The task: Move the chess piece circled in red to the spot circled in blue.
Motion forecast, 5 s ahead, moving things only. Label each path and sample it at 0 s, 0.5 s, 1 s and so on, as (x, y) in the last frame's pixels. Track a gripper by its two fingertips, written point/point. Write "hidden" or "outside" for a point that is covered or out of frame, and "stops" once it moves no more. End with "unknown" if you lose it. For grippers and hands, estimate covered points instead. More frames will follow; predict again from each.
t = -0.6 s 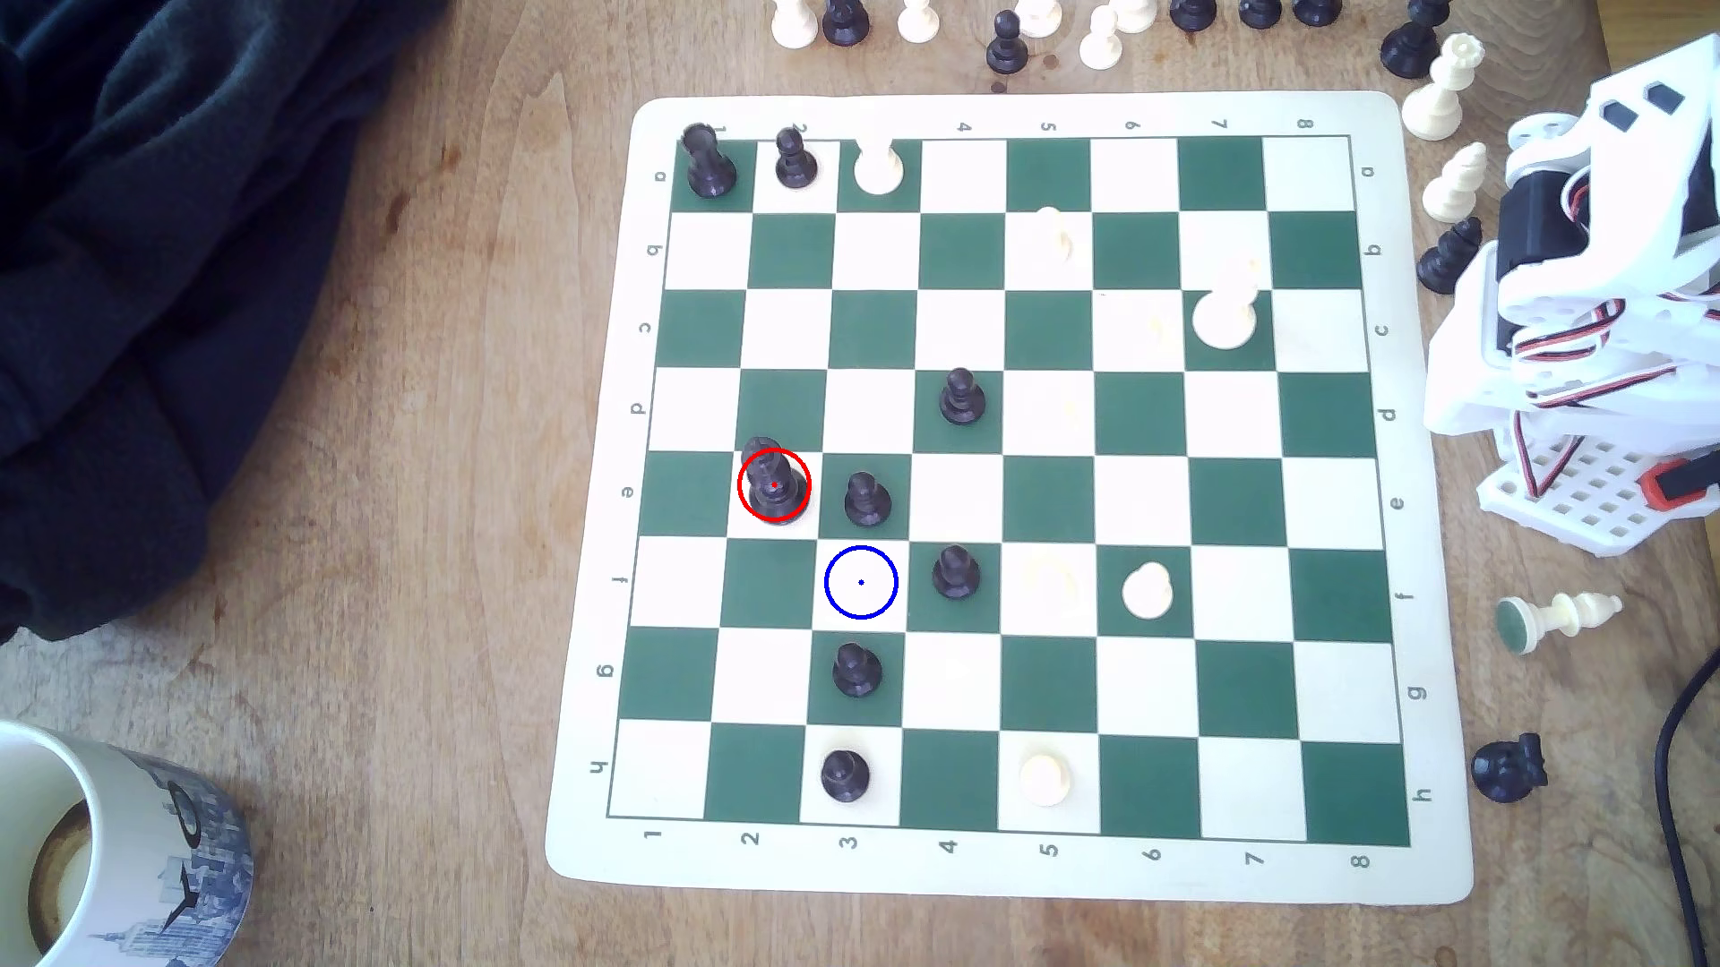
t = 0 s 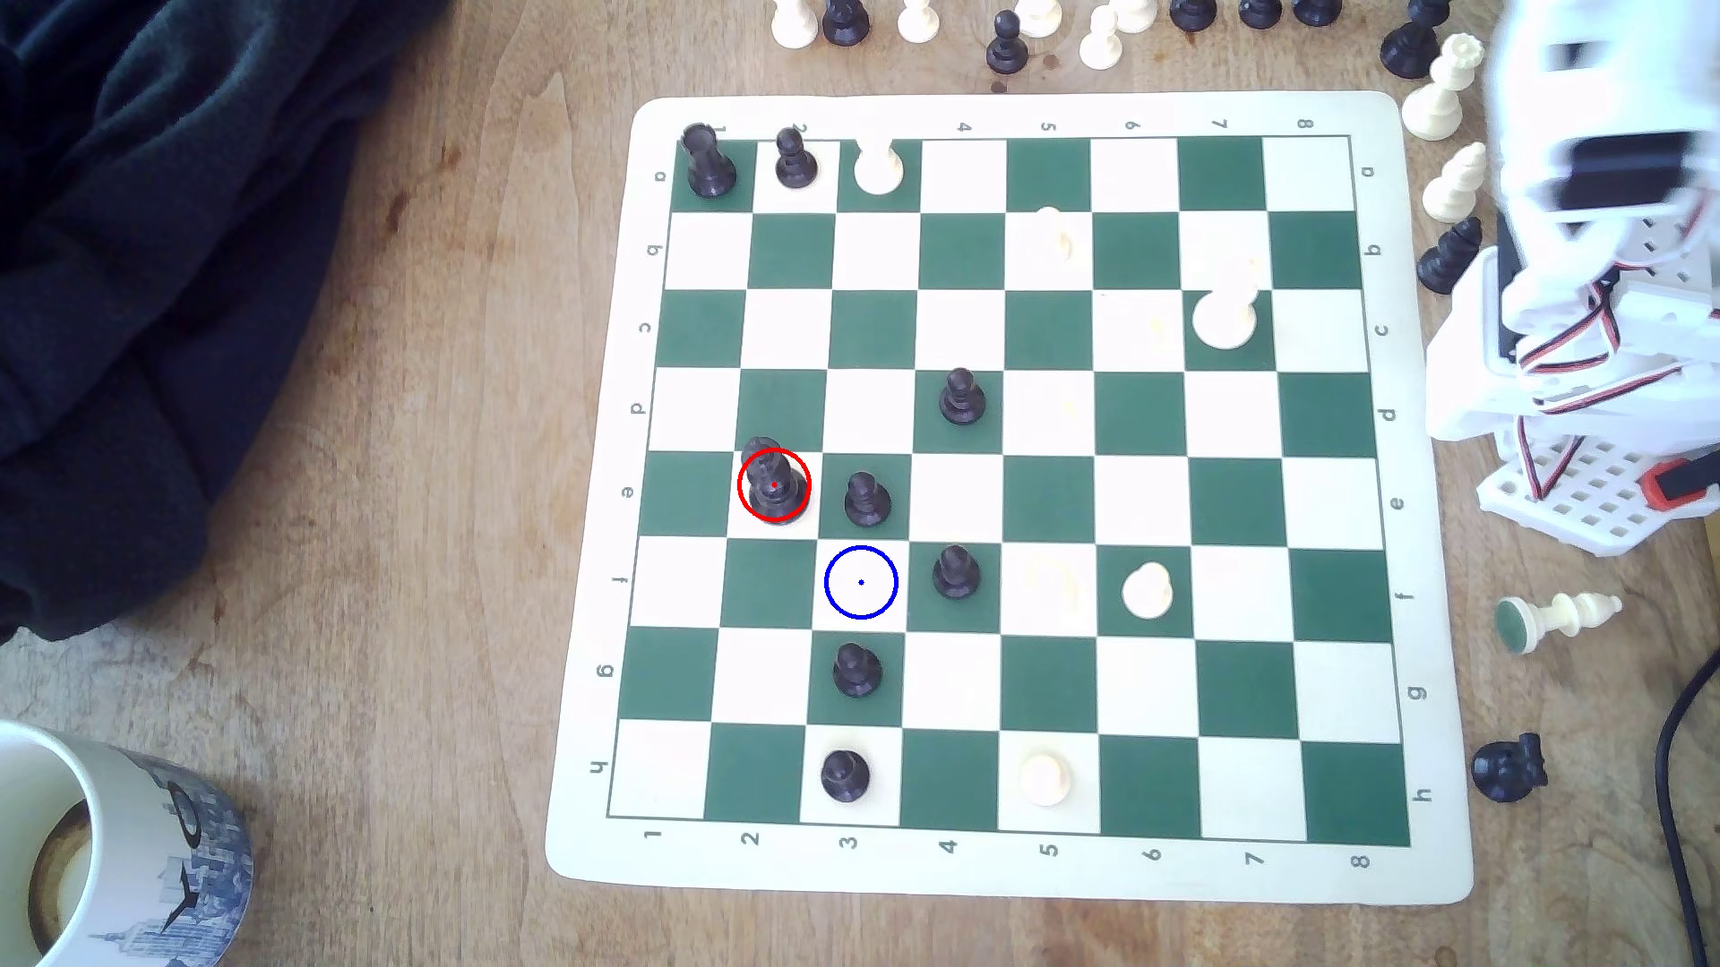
gripper: outside (1015, 43)/(1016, 41) (879, 258)/(879, 258) (863, 368)/(849, 363) (812, 421)/(765, 410) (771, 441)/(715, 430) (793, 457)/(738, 449) (796, 470)/(747, 464) (789, 491)/(755, 487) (785, 489)/(766, 487) (807, 539)/(787, 539)

